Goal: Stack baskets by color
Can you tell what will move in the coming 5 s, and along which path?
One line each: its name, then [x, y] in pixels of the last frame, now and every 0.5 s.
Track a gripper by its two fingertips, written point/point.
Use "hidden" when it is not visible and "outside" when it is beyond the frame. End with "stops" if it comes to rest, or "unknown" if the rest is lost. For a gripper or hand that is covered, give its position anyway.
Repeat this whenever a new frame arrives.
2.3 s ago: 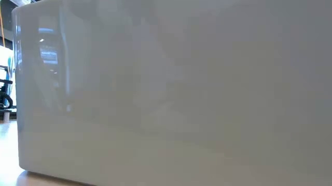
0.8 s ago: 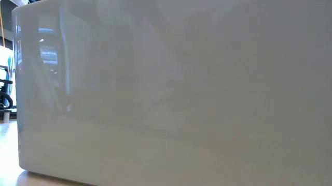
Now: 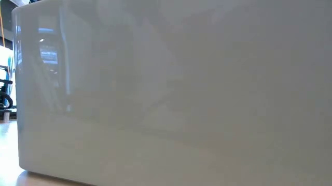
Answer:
glossy white basket: [184, 93] [184, 93] [184, 93] [184, 93] [184, 93] [184, 93] [184, 93] [184, 93] [183, 93] [184, 91] [171, 56]
left gripper: outside outside outside outside outside outside outside outside [33, 19]/[53, 14] [38, 71]/[49, 65] [86, 30]/[92, 27]

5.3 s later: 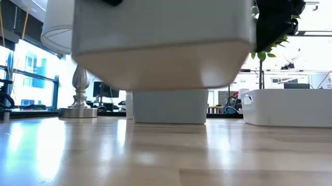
glossy white basket: [163, 34] [164, 29] [165, 38] [166, 55] [171, 67] [172, 75] [171, 88] [170, 92] stops
left gripper: [115, 6]/[118, 5] [139, 15]/[139, 14] [151, 31]/[150, 30] [154, 48]/[153, 47] [157, 60]/[156, 58] [158, 67]/[157, 65] [159, 69]/[157, 68] [154, 58]/[155, 57] [139, 42]/[141, 40] [112, 29]/[114, 27] [88, 28]/[91, 25]
right gripper: [258, 52]/[255, 50] [252, 51]/[248, 48] [249, 50]/[245, 47] [250, 51]/[245, 48] [250, 51]/[246, 49] [252, 52]/[248, 49] [252, 53]/[248, 50] [253, 53]/[249, 50] [256, 55]/[252, 52] [266, 63]/[261, 60] [284, 72]/[276, 70]

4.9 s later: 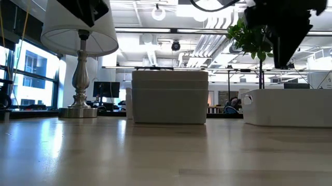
white basket with handle cutouts: [292, 108] [292, 108] [292, 108] [296, 107] [299, 107] [288, 81] [239, 38] [202, 30] [179, 24] [172, 25] [170, 27]
left gripper: [91, 27]/[94, 24] [76, 33]/[79, 30] [63, 39]/[67, 35] [62, 38]/[65, 35] [60, 37]/[64, 35] [57, 45]/[61, 43] [60, 40]/[64, 38] [66, 43]/[69, 41] [63, 47]/[67, 45] [60, 49]/[64, 47] [60, 49]/[64, 47]
right gripper: [283, 69]/[275, 68] [285, 83]/[276, 81] [287, 95]/[277, 93] [291, 101]/[285, 99] [296, 107]/[292, 105] [271, 76]/[270, 74] [224, 30]/[225, 28] [193, 23]/[194, 21] [173, 16]/[175, 15] [167, 16]/[169, 16] [164, 21]/[166, 20]

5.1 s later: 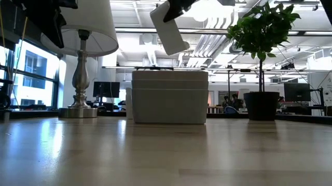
white basket with handle cutouts: [169, 28] [165, 42] [162, 50] [161, 65] [163, 78] [169, 87] [171, 93] hidden hidden hidden hidden
right gripper: [164, 22]/[165, 21] [158, 36]/[160, 35] [156, 44]/[157, 43] [156, 60]/[157, 59] [159, 72]/[160, 71] [168, 79]/[169, 78] [174, 83]/[175, 83] [173, 81]/[175, 81] [173, 76]/[175, 77] [164, 74]/[166, 74] [157, 79]/[159, 79]

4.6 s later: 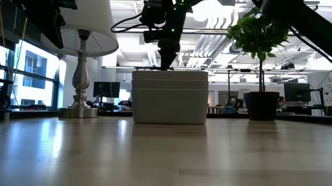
left gripper: [60, 49]/[64, 47] [60, 49]/[64, 47] [60, 49]/[64, 47] [51, 47]/[55, 44] [42, 45]/[47, 42] [32, 42]/[37, 40] [16, 37]/[20, 34] [0, 32]/[3, 29] outside outside outside
right gripper: [162, 73]/[164, 74] [156, 80]/[158, 80] [150, 87]/[153, 87] [157, 80]/[159, 80] [163, 73]/[165, 72] [166, 65]/[168, 64] [160, 54]/[157, 52] [155, 42]/[147, 39] [140, 30]/[130, 23] [141, 23]/[131, 14] [141, 16]/[132, 5]

